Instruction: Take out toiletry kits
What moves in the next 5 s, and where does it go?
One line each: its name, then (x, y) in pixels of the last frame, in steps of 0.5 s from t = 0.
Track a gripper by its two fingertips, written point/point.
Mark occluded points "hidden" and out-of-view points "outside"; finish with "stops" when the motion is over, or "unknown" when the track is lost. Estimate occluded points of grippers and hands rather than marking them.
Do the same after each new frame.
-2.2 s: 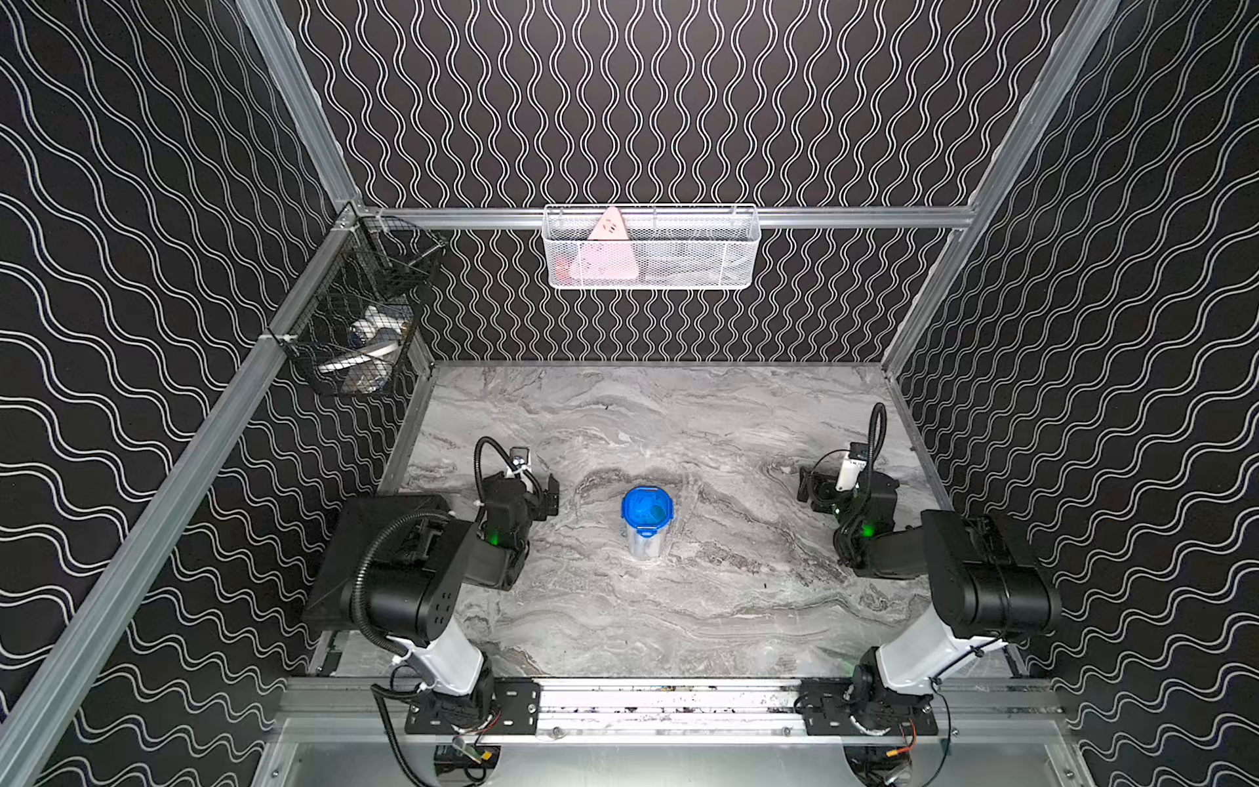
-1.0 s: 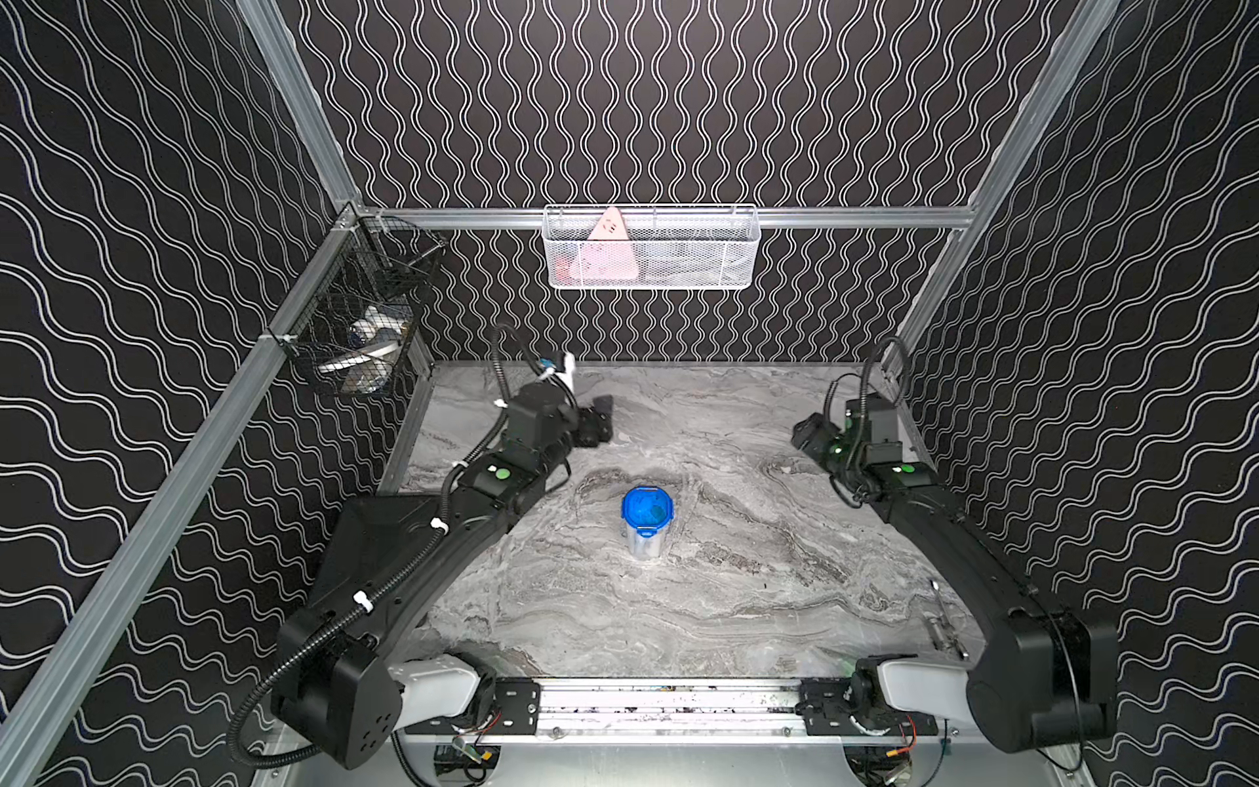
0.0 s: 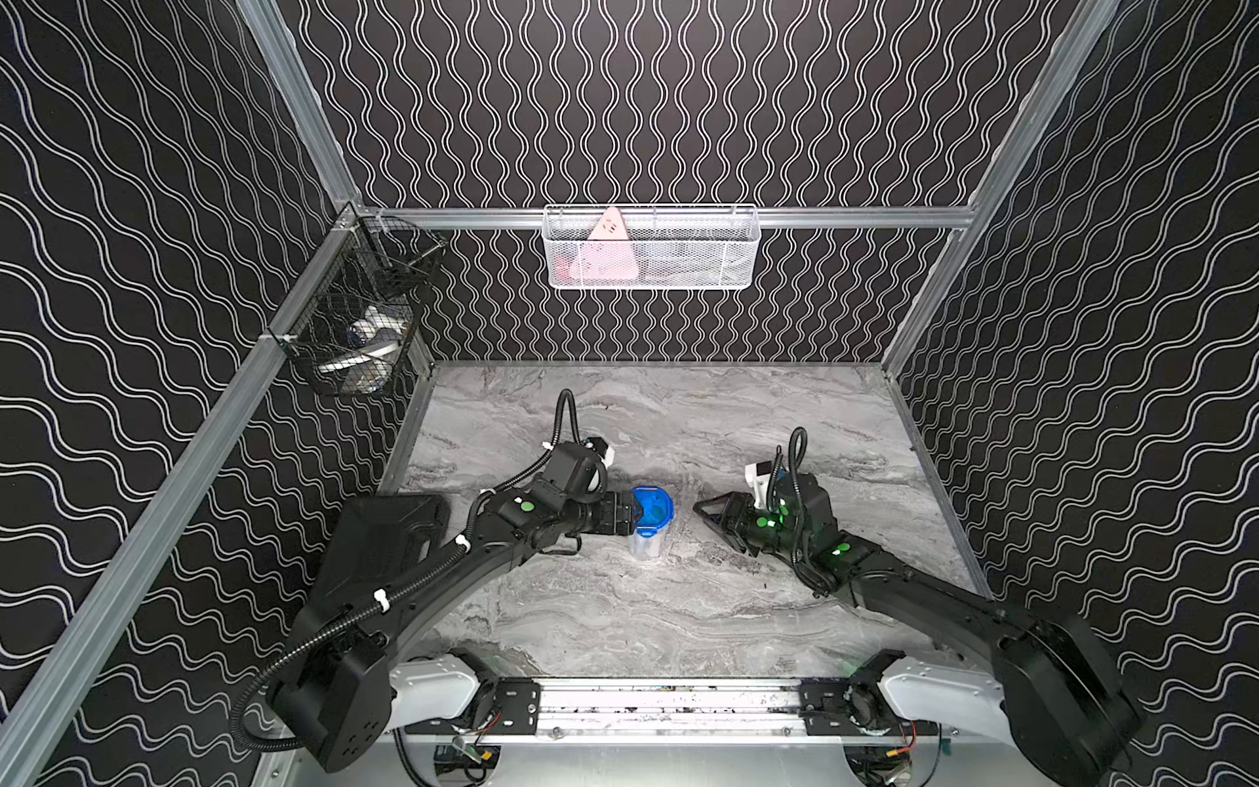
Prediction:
clear plastic container: (647, 527) (647, 527) (646, 526) (645, 525) (677, 541) (716, 561) (716, 561) (716, 561) (714, 565) (709, 569) (700, 560)
blue lid: (647, 510) (647, 510) (645, 509) (643, 508) (659, 528) (679, 553) (679, 553) (679, 553) (680, 553) (687, 543) (687, 528)
robot's left gripper: (603, 510)/(643, 512) (610, 506)/(645, 507) (613, 505)/(646, 506) (620, 505)/(650, 507) (610, 507)/(638, 508) (578, 536)/(613, 540) (636, 544)/(683, 553) (640, 531)/(679, 537) (636, 580)/(664, 579) (674, 581)/(685, 580) (658, 571)/(670, 570)
robot's right gripper: (695, 506)/(704, 518) (679, 499)/(683, 514) (665, 502)/(668, 515) (665, 504)/(666, 511) (673, 501)/(675, 509) (681, 491)/(689, 500) (737, 546)/(771, 564) (729, 531)/(767, 546) (705, 540)/(743, 548) (705, 556)/(741, 566) (695, 570)/(727, 579)

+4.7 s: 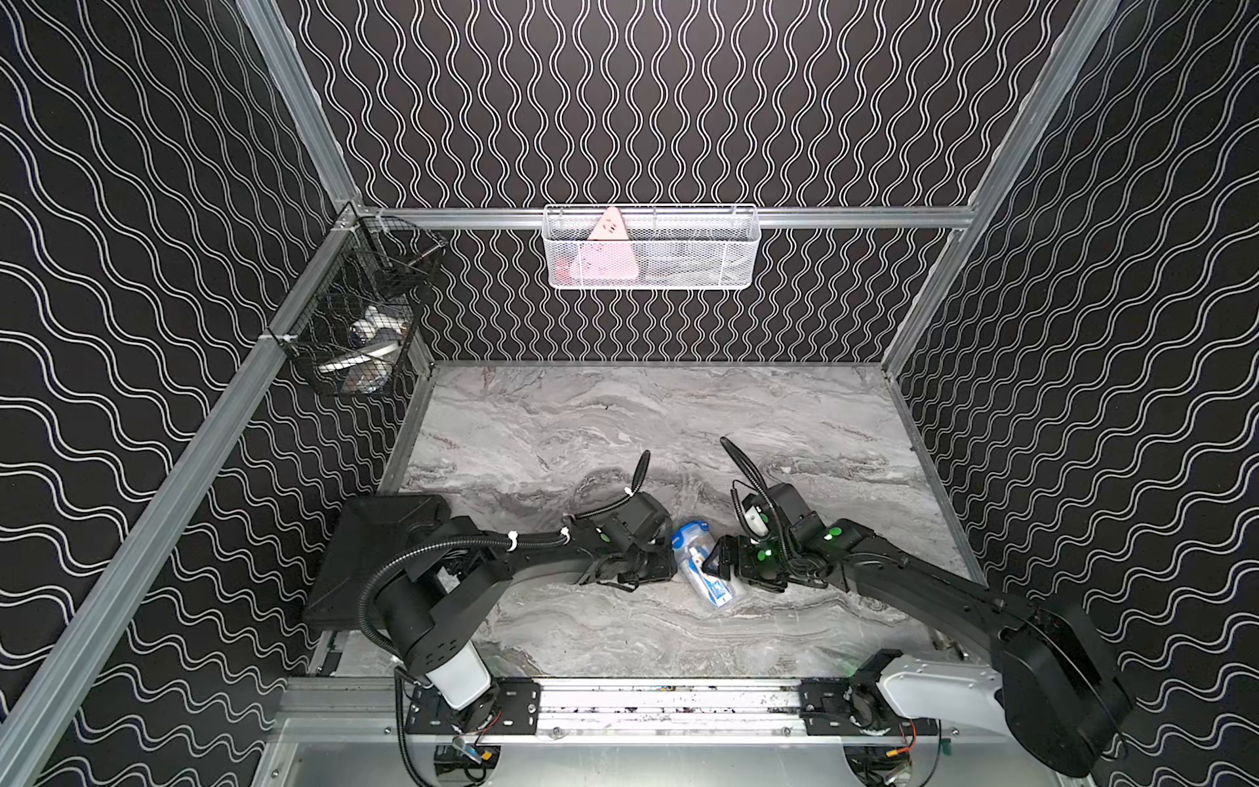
clear plastic container: (706, 569) (696, 554) (687, 541) (699, 541) (704, 536) (706, 537) (703, 538) (706, 544) (708, 527) (692, 510) (691, 511)
blue lid: (690, 537) (685, 522) (681, 508) (695, 506) (702, 499) (706, 499) (702, 501) (702, 506) (703, 487) (687, 464) (685, 467)
robot's left gripper: (666, 571)/(677, 569) (657, 570)/(670, 569) (657, 562)/(670, 559) (648, 518)/(675, 518) (647, 515)/(690, 532) (650, 499)/(688, 520) (654, 497)/(688, 513) (599, 463)/(626, 464) (612, 467)/(655, 472) (622, 480)/(665, 495) (622, 477)/(663, 492)
robot's right gripper: (703, 568)/(738, 578) (683, 568)/(709, 573) (680, 560)/(696, 563) (691, 560)/(714, 558) (693, 548)/(718, 544) (692, 550)/(719, 547) (691, 557)/(717, 555) (692, 565)/(719, 563) (702, 537)/(723, 538) (685, 525)/(693, 529) (684, 528)/(691, 533)

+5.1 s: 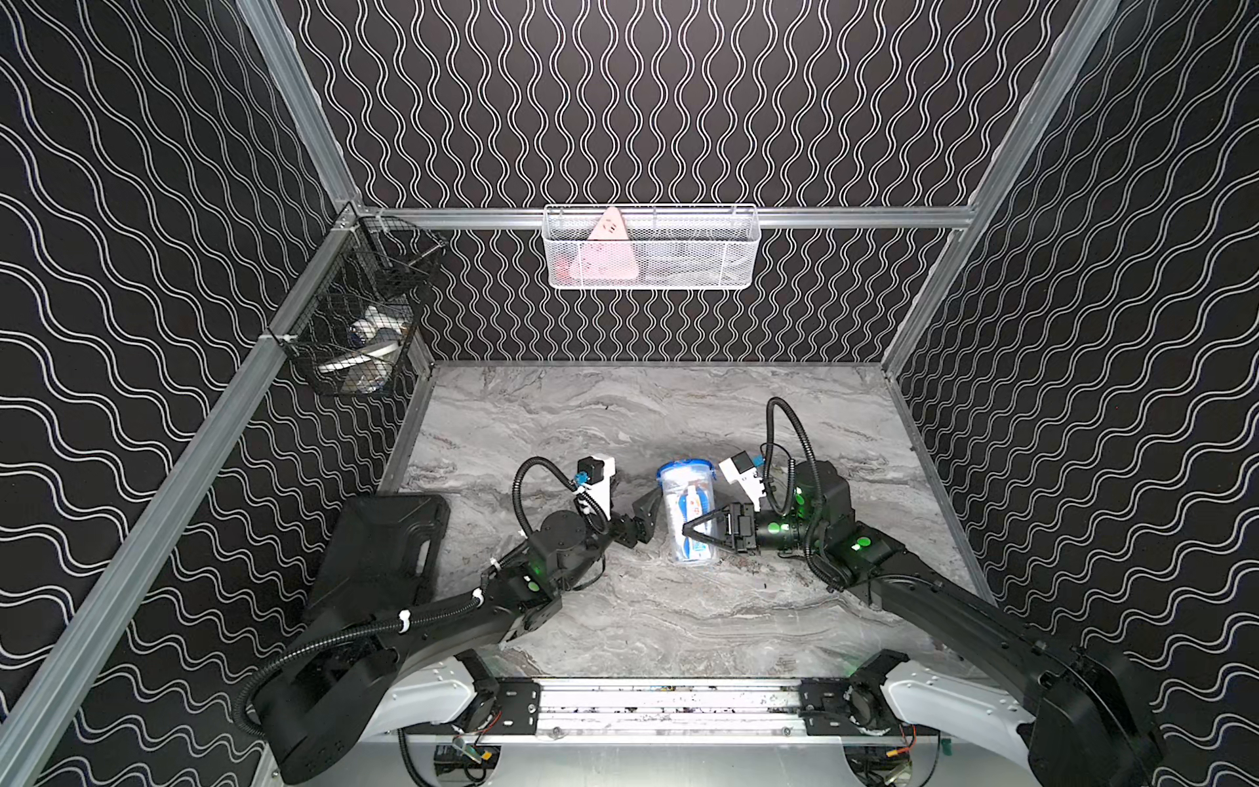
clear plastic container: (690, 512) (690, 514) (689, 508) (704, 528) (715, 521) (716, 505) (707, 500) (701, 498) (697, 484) (686, 468) (684, 467)
blue lid: (685, 468) (687, 468) (683, 462) (695, 489) (710, 480) (708, 462) (696, 456) (692, 454) (690, 438) (679, 419) (679, 415)
white bottle with orange cap: hidden hidden hidden hidden hidden hidden (718, 498) (715, 498) (712, 484) (702, 468) (701, 466)
robot's left gripper: (622, 474)/(662, 489) (626, 472)/(662, 479) (613, 468)/(654, 474) (594, 473)/(641, 475) (655, 483)/(695, 481) (667, 478)/(715, 489) (676, 488)/(710, 496) (696, 478)/(722, 482) (702, 470)/(719, 471) (697, 445)/(698, 447) (699, 442)/(694, 447)
robot's right gripper: (684, 530)/(691, 534) (681, 532)/(689, 535) (682, 526)/(692, 527) (699, 545)/(720, 543) (706, 528)/(734, 520) (700, 510)/(729, 502) (698, 508)/(726, 499) (689, 518)/(715, 507) (692, 512)/(721, 501) (697, 506)/(715, 499) (682, 501)/(687, 497)

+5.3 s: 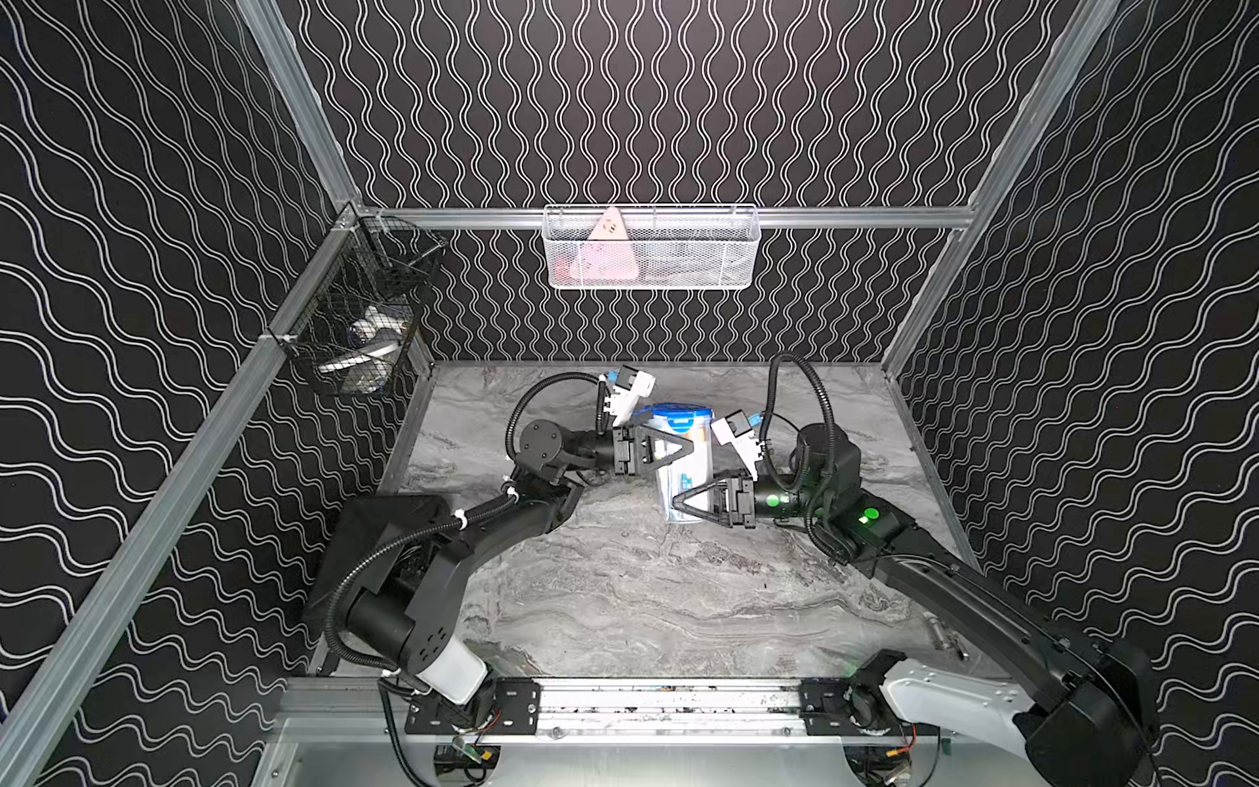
clear plastic container: (683, 466) (702, 471) (701, 486) (702, 494) (697, 510) (704, 518) (714, 499) (713, 489) (708, 483) (702, 480) (693, 470)
blue lid: (679, 413) (702, 423) (701, 444) (704, 456) (696, 471) (702, 479) (714, 460) (712, 447) (706, 440) (699, 437) (691, 421)
white bottle with orange cap: (700, 464) (712, 471) (706, 486) (702, 496) (704, 512) (711, 517) (717, 505) (716, 497) (714, 491) (712, 486) (706, 473)
robot's left gripper: (697, 444)/(692, 447) (660, 444)/(679, 458) (641, 449)/(692, 481) (637, 443)/(687, 470) (632, 450)/(678, 472) (602, 449)/(658, 462) (636, 488)/(679, 495) (685, 477)/(713, 479) (700, 480)/(725, 481) (702, 478)/(719, 479) (694, 461)/(706, 463)
robot's right gripper: (674, 502)/(677, 496) (688, 500)/(701, 496) (688, 516)/(712, 513) (688, 526)/(715, 521) (685, 545)/(712, 538) (694, 550)/(722, 544) (699, 531)/(725, 522) (690, 525)/(714, 516) (686, 522)/(711, 512) (685, 517)/(710, 508) (699, 496)/(731, 489)

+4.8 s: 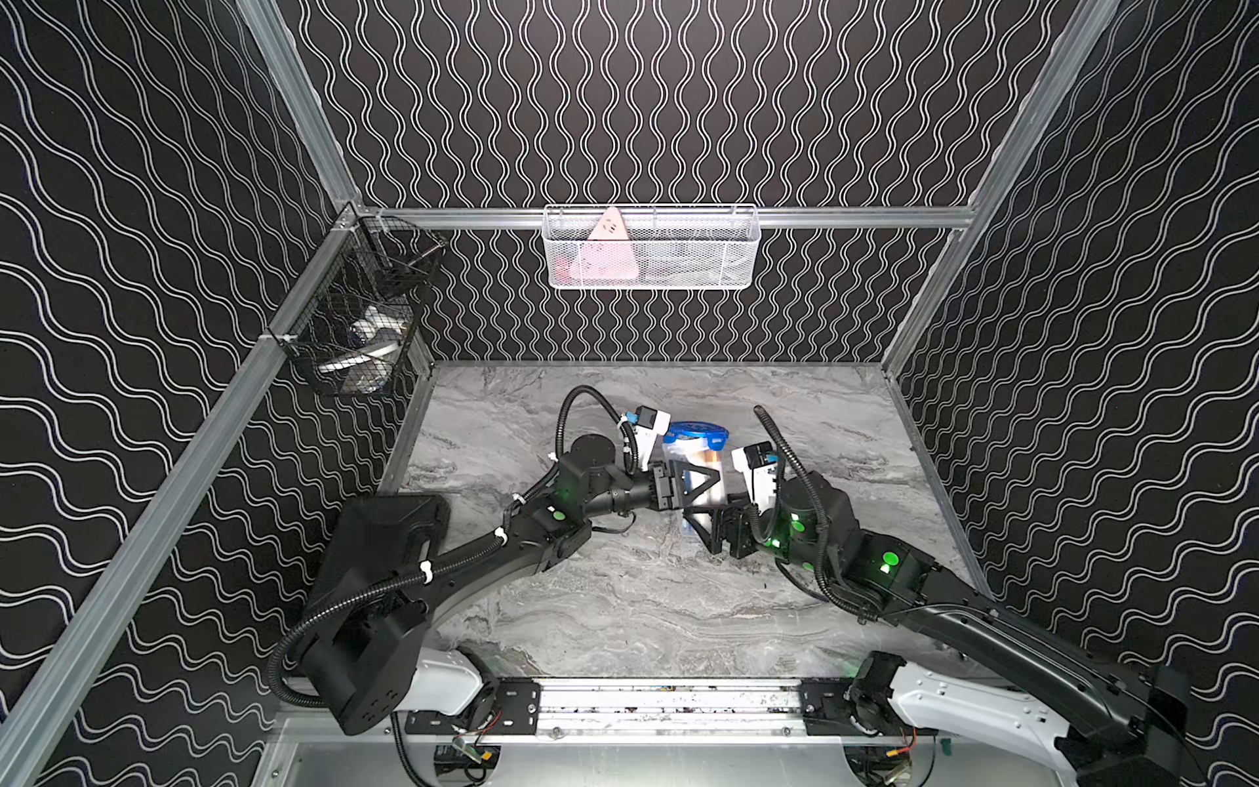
clear plastic container: (698, 478) (687, 460) (687, 450) (689, 445) (689, 447) (692, 456) (691, 481) (698, 492) (694, 502) (690, 512) (707, 504)
blue lid: (694, 435) (687, 405) (681, 396) (683, 392) (683, 393) (688, 405) (687, 440) (690, 453) (671, 464) (655, 533) (655, 555)
white bottle with orange cap: (710, 484) (702, 460) (704, 449) (704, 445) (704, 447) (703, 456) (695, 483) (696, 494) (696, 508) (690, 512) (709, 504)
robot's left gripper: (701, 474)/(717, 475) (697, 448)/(699, 452) (701, 437)/(697, 443) (702, 434)/(697, 438) (703, 435)/(696, 438) (687, 437)/(695, 444) (636, 440)/(686, 465) (627, 445)/(679, 472) (626, 440)/(679, 465) (596, 437)/(650, 453) (587, 451)/(642, 462)
robot's right gripper: (685, 511)/(721, 500) (700, 500)/(710, 498) (679, 498)/(678, 495) (678, 489)/(678, 484) (680, 485)/(682, 479) (684, 486)/(691, 482) (676, 519)/(703, 512) (683, 527)/(713, 519) (681, 540)/(712, 530) (690, 539)/(720, 530) (705, 537)/(735, 529)

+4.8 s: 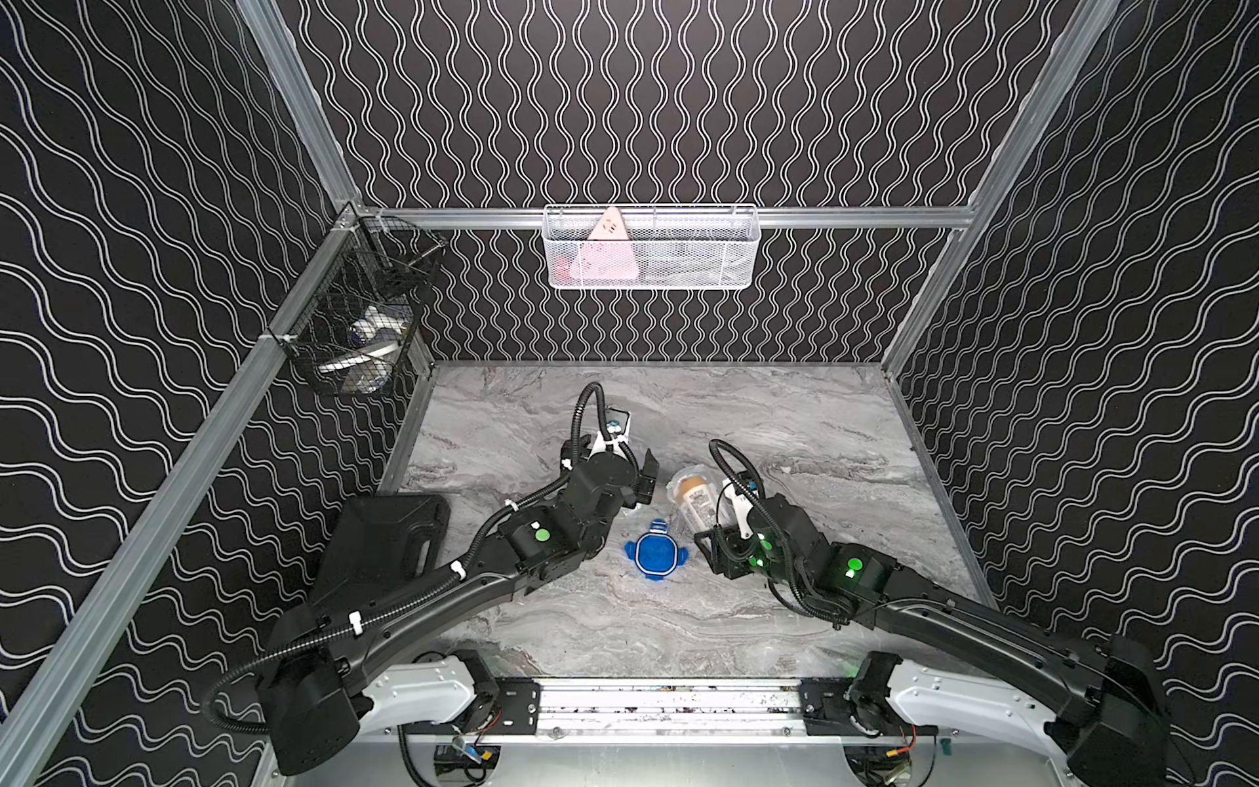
clear plastic container: (698, 506) (721, 501) (737, 485) (732, 474) (725, 472) (725, 479) (729, 483) (740, 492) (753, 503) (735, 526) (738, 532)
white bottle with orange cap: (700, 506) (721, 501) (738, 483) (737, 472) (730, 469) (732, 477) (737, 482) (744, 492) (752, 505) (731, 528) (731, 537)
robot's left gripper: (591, 438)/(647, 452) (594, 506)/(640, 510) (678, 487)/(708, 477) (719, 470)/(750, 458) (717, 466)/(745, 461) (717, 467)/(744, 468) (721, 471)/(747, 475) (703, 460)/(743, 467) (624, 482)/(669, 487) (622, 539)/(657, 538) (638, 542)/(670, 539)
robot's right gripper: (697, 536)/(727, 528) (710, 539)/(741, 533) (727, 509)/(758, 503) (716, 503)/(746, 495) (708, 499)/(738, 491) (700, 505)/(735, 495) (708, 500)/(731, 495) (718, 503)/(744, 500) (734, 531)/(765, 529) (719, 548)/(750, 546) (717, 556)/(749, 555)

